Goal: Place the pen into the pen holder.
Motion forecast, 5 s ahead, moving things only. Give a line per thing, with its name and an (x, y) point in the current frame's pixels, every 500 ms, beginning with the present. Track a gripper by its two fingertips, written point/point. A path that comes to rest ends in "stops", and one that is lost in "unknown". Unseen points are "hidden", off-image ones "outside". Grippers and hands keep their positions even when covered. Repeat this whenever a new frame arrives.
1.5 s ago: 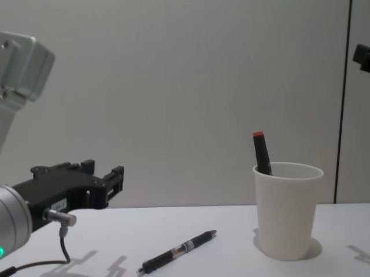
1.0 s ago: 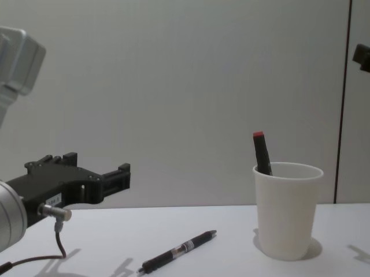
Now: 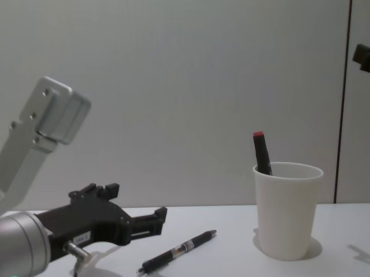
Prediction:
left gripper: (113, 192)/(162, 218) (121, 216)/(169, 242) (128, 239)/(176, 266) (129, 241)/(176, 267) (127, 248)/(175, 268) (125, 250)/(174, 268) (127, 251)/(171, 268) (129, 252)/(168, 267) (131, 252)/(166, 266) (133, 253)/(164, 265) (135, 254)/(163, 264)

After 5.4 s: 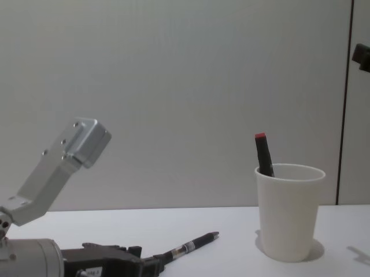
black ballpoint pen: (177, 252) (175, 252) (173, 252) (165, 244) (142, 202) (122, 139) hidden hidden hidden hidden hidden
left gripper: (137, 254)/(161, 263) (139, 256)/(158, 263) (141, 257)/(156, 262) (138, 251)/(150, 255) (116, 211)/(129, 215) (93, 130)/(107, 133) (79, 37)/(93, 38) outside outside outside outside
right gripper: (357, 53)/(369, 55) (357, 53)/(369, 55) (357, 53)/(369, 55) (357, 53)/(369, 55) (357, 53)/(369, 55) (357, 53)/(369, 55) (357, 53)/(369, 55) (357, 53)/(369, 55) (357, 53)/(369, 55) (357, 53)/(369, 55) (353, 39)/(369, 41)

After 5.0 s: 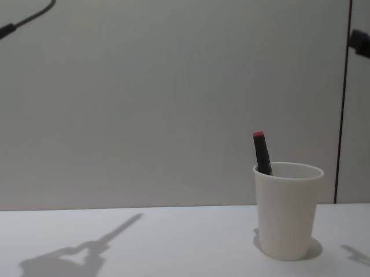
left gripper: outside outside (123, 0)/(137, 0) (129, 0)/(143, 0) stops
right gripper: (353, 39)/(369, 41) (335, 0)/(369, 0) outside outside (203, 0)/(228, 0) (152, 0)/(174, 0) (166, 0)/(191, 0) (190, 0)/(213, 0) (201, 0)/(223, 0) (195, 0)/(212, 0) (179, 0)/(201, 0)

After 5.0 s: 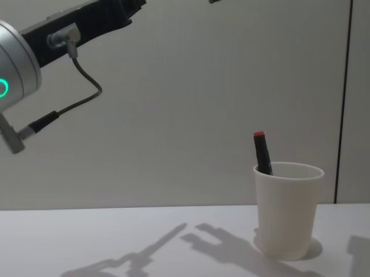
black ballpoint pen: hidden hidden hidden hidden hidden hidden hidden hidden hidden (269, 0) (288, 0)
left gripper: (131, 0)/(145, 0) (131, 0)/(145, 0) (131, 0)/(145, 0) (131, 0)/(145, 0) (131, 0)/(145, 0) (131, 0)/(145, 0) (126, 0)/(149, 0) (116, 0)/(157, 0) (109, 0)/(162, 0) (84, 0)/(137, 0) outside
right gripper: (179, 0)/(201, 0) (162, 0)/(186, 0) (155, 0)/(177, 0) (148, 0)/(169, 0) (148, 0)/(164, 0) (152, 0)/(160, 0) (154, 0)/(158, 0) (154, 0)/(158, 0) outside outside outside

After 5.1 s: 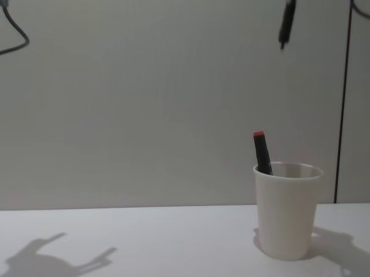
black ballpoint pen: (293, 0) (284, 43) (275, 65) (279, 71) (280, 92) (271, 164) (270, 194) stops
black marker with red end: (268, 188) (268, 188) (268, 188) (267, 188) (267, 188) (267, 188) (273, 187) (283, 188) (293, 188) (297, 188) (297, 188)
left gripper: outside outside outside outside outside outside outside outside (52, 0)/(105, 0) (85, 53)/(139, 61) (122, 113)/(177, 130)
right gripper: outside (285, 24)/(271, 25) (276, 45)/(261, 44) (279, 52)/(265, 50) (285, 57)/(267, 55) (293, 61)/(261, 58) (307, 64)/(254, 58) (309, 69)/(256, 62) (311, 73)/(258, 67) (300, 93)/(299, 88) (298, 124)/(349, 119)

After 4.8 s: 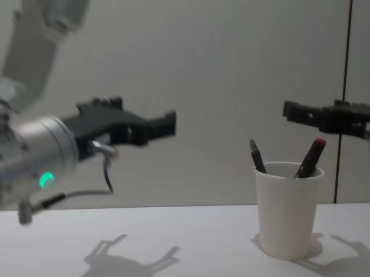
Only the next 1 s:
left gripper: (117, 106)/(172, 122) (129, 123)/(184, 143) (129, 123)/(184, 143)
right gripper: (287, 110)/(339, 107) (313, 144)/(365, 136) (316, 150)/(369, 142)

